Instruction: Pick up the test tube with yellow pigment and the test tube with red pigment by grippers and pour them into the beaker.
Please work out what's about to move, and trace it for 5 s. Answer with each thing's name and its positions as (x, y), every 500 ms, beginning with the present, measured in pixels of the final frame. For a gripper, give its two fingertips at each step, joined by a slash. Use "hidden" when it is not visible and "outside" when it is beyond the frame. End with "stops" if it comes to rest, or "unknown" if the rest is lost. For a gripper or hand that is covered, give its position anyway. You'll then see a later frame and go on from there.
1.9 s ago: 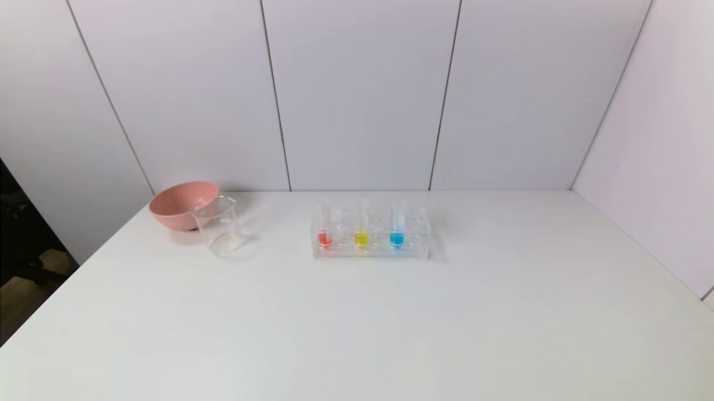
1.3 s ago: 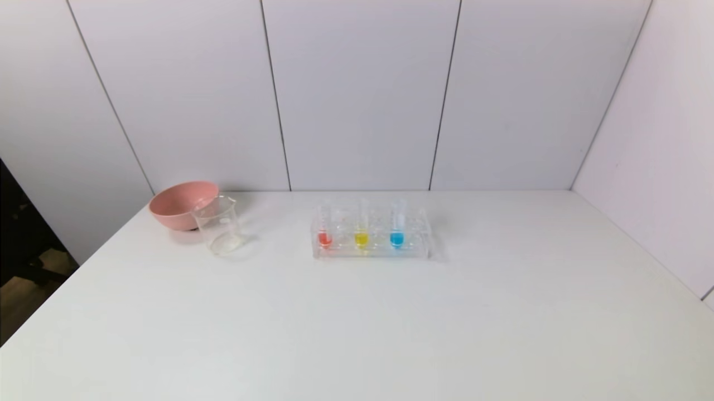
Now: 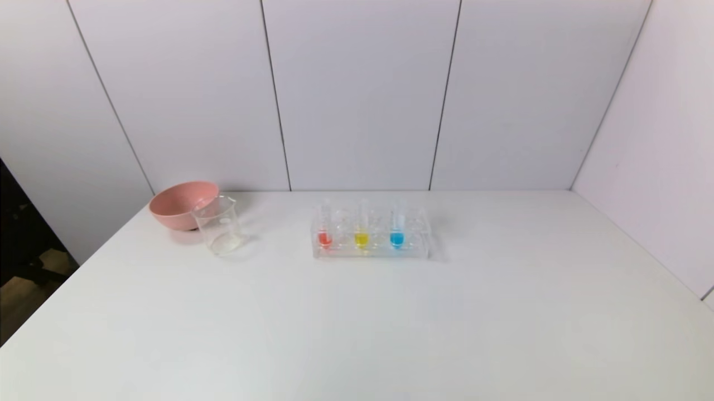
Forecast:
robot's left gripper: outside (83, 283)/(109, 328) (211, 263)/(246, 291) (272, 223)/(325, 229) (286, 210)/(337, 213) (295, 209)/(343, 210) (298, 211)/(344, 211) (298, 209)/(341, 209) (314, 208)/(326, 208) (318, 195)/(330, 195) (319, 172)/(331, 173)

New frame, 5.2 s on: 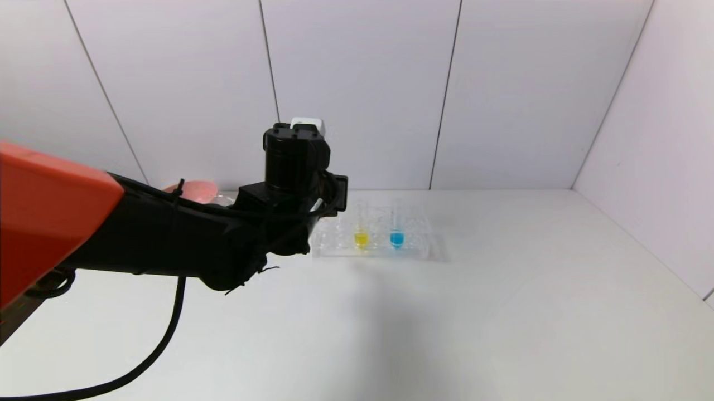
test tube with red pigment: hidden (242, 202) (161, 214) (137, 213) (145, 207) (158, 206) (170, 204) (173, 203) (170, 204) stops
robot's left gripper: (315, 173)/(328, 174) (248, 179)/(261, 181) (146, 195)/(157, 198) (136, 194)/(144, 199) (152, 191)/(159, 196) (163, 184)/(169, 190) (179, 190)/(183, 198) (188, 189)/(191, 198) (187, 192)/(190, 201) (182, 191)/(185, 201) (180, 194)/(182, 205)

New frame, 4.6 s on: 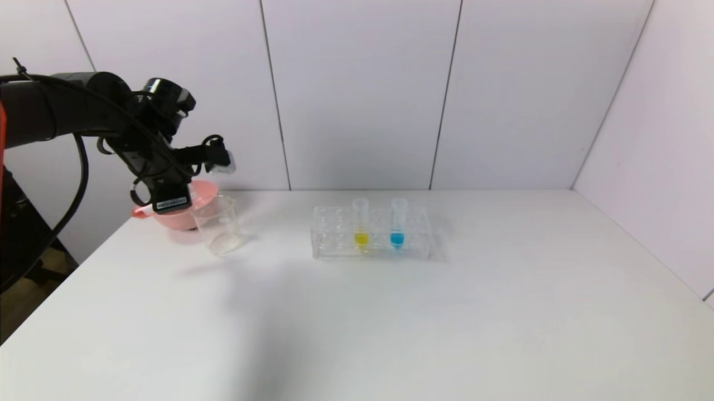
test tube with red pigment: (167, 205) (166, 203) (165, 201) (164, 199) (162, 197) (160, 194) (161, 190) (170, 195) (166, 199) (151, 204) hidden
robot's left gripper: (181, 192)/(184, 202) (182, 194)/(183, 205) (181, 192)/(182, 202) (173, 191)/(174, 202) (171, 191)/(172, 202) (173, 186)/(173, 197) (170, 183)/(170, 194) (182, 187)/(184, 198) (187, 184)/(193, 191) (156, 183)/(168, 186) (125, 176)/(139, 176)

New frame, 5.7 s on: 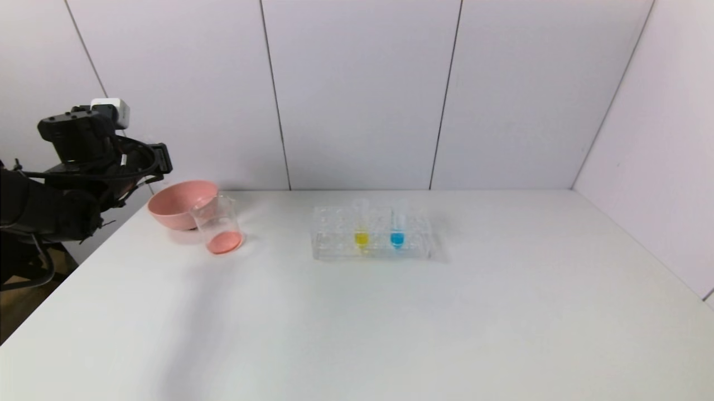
test tube with red pigment: hidden (174, 187) (178, 193) (183, 202) stops
robot's left gripper: (142, 147)/(154, 146) (164, 156)/(174, 155) (167, 163)/(184, 162) (153, 161)/(196, 157) (156, 164)/(203, 165) (185, 210)/(219, 226) (270, 264)/(313, 305) (320, 249)/(383, 265) (337, 244)/(395, 249) (336, 223)/(389, 226) (334, 205)/(382, 206)

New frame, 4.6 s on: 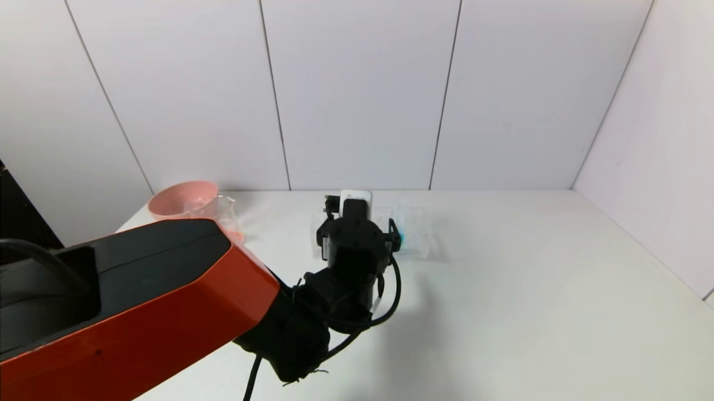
test tube with yellow pigment: hidden hidden hidden hidden hidden hidden hidden hidden hidden (200, 201) (181, 205)
robot's left gripper: (337, 218)/(389, 221) (334, 203)/(381, 204) (337, 205)/(383, 207) (337, 206)/(382, 208) (342, 207)/(378, 209) (355, 208)/(366, 209) (356, 197)/(368, 197) (356, 167)/(369, 168) (318, 171)/(331, 173) (177, 187)/(188, 189) (112, 210)/(121, 213)

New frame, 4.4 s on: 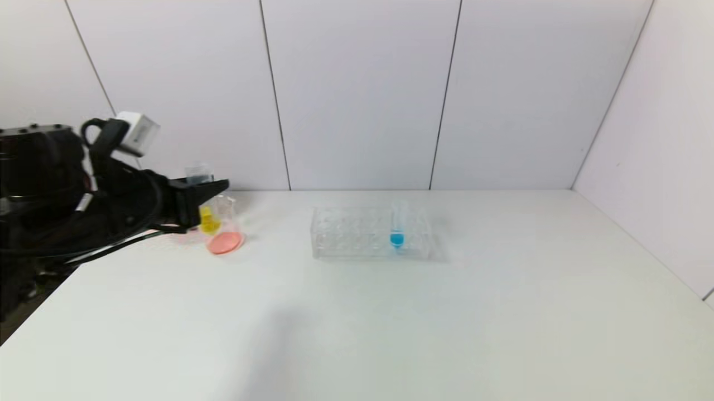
test tube with yellow pigment: (204, 200) (185, 204) (166, 208) (149, 211) (152, 206) (160, 204) (167, 203) stops
robot's left gripper: (205, 181)/(216, 183) (113, 209)/(122, 213) (134, 191)/(141, 194) (165, 199)/(171, 204) (170, 197)/(175, 202) (175, 195)/(180, 203) (187, 194)/(191, 203) (193, 199)/(197, 208) (191, 198)/(194, 208) (186, 194)/(189, 205) (180, 195)/(183, 206)

